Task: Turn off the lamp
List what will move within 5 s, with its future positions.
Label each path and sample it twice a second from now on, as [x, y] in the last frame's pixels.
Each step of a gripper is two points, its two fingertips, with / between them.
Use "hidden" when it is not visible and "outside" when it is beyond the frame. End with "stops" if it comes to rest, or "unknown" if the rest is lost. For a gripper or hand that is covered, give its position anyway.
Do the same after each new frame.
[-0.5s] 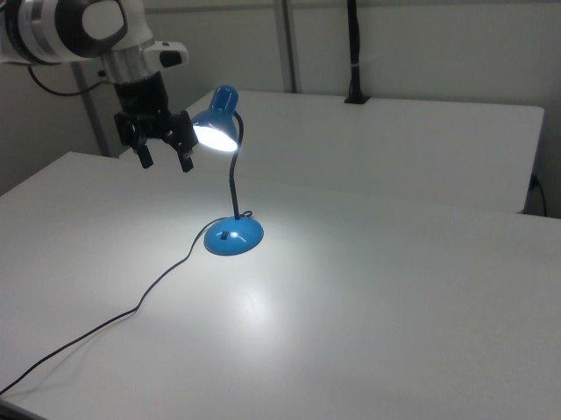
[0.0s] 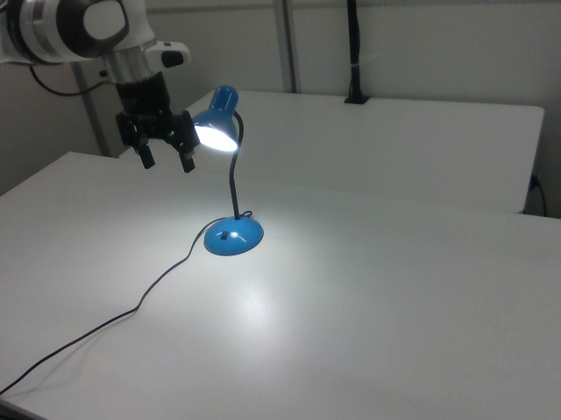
gripper: [189, 170]/[152, 167] [183, 175]/[162, 173] [173, 180]/[172, 180] [194, 204]/[193, 204] [208, 225]/[208, 225] [221, 231]/[220, 231] [226, 235]/[226, 235] [223, 238]/[222, 238] [223, 238]/[223, 238] [223, 242]/[223, 241] [214, 249]/[214, 248]

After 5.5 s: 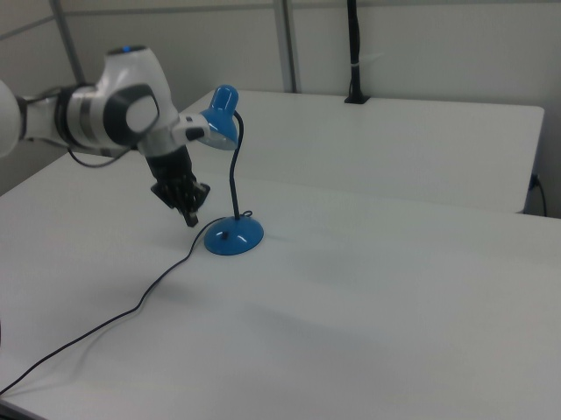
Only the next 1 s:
gripper: [194, 224]/[193, 224] [176, 196]/[176, 196] [173, 180]/[162, 179]

